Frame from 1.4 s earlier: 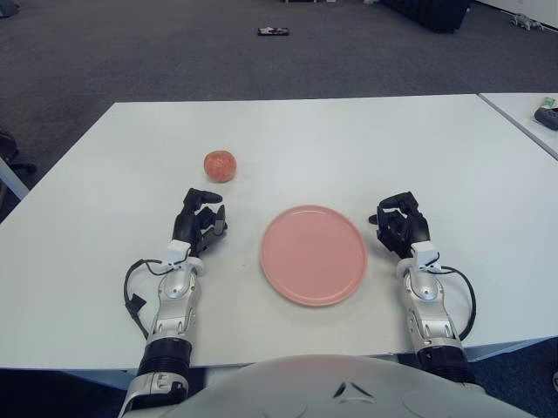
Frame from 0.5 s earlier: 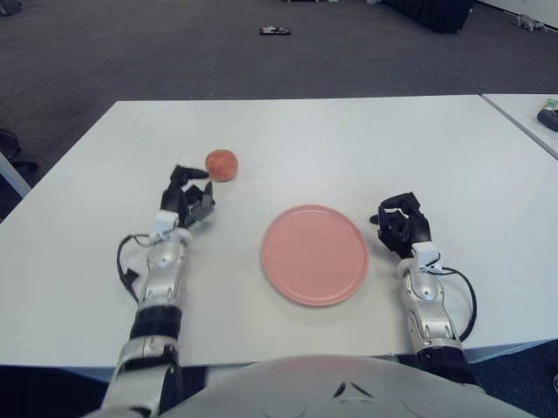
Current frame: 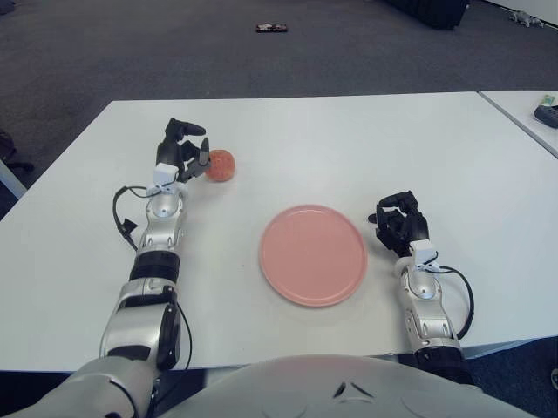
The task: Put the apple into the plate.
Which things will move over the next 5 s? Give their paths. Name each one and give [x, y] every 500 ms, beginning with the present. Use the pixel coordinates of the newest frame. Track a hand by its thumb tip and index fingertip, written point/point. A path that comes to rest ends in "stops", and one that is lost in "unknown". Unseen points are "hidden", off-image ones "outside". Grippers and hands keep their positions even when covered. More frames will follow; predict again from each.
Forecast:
left robot hand: [207, 138]/[205, 132] [214, 145]/[211, 125] [221, 151]/[217, 119] [228, 157]/[223, 112] [234, 176]/[229, 131] [239, 185]/[234, 141] [242, 185]/[235, 143] [244, 182]/[235, 144] [246, 182]/[237, 148] [245, 183]/[242, 155] [241, 183]/[244, 159]

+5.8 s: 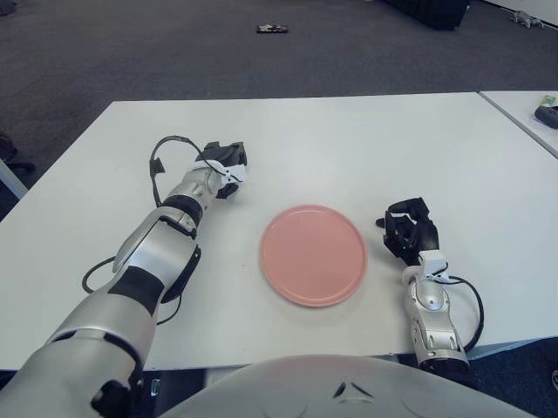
red apple: hidden hidden hidden [222, 166] [225, 165] [232, 159] [245, 144] [264, 147] [286, 184] [309, 220] [303, 231]
left robot hand: [238, 185]/[246, 163] [237, 185]/[244, 163] [237, 184]/[243, 162] [236, 183]/[242, 162] [238, 181]/[244, 161] [245, 173]/[250, 152] [255, 157]/[261, 134] [271, 162]/[280, 139] [287, 202]/[303, 183] [303, 241]/[325, 227] [294, 252]/[320, 247]

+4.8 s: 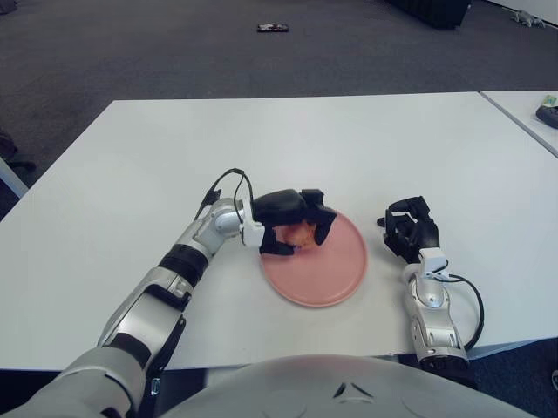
red apple: [301, 230] [305, 234] [308, 234] [308, 233] [309, 231] [312, 231] [315, 226] [330, 216] [336, 226] [330, 239] [329, 236]
pink plate: [314, 255] [316, 252] [319, 250] [319, 249] [321, 250] [327, 252] stops
left robot hand: [293, 252]/[318, 244] [296, 254]/[322, 251] [299, 253]/[325, 254] [301, 254]/[326, 251] [305, 255]/[331, 244] [311, 258]/[344, 233] [312, 249]/[344, 203] [301, 218]/[318, 157] [279, 192]/[279, 126] [247, 169]/[231, 113] [223, 179]/[216, 155]

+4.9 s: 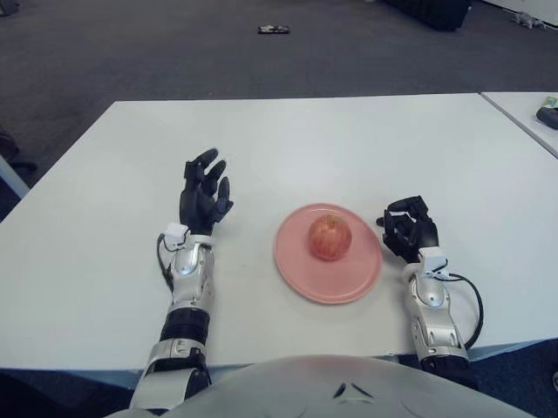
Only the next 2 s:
red apple: [330, 238] [325, 228] [316, 225] [319, 229] [322, 233]
left robot hand: [226, 178]/[217, 151] [214, 182]/[211, 173] [218, 185]/[215, 179] [225, 189]/[223, 182] [231, 192]/[230, 185]

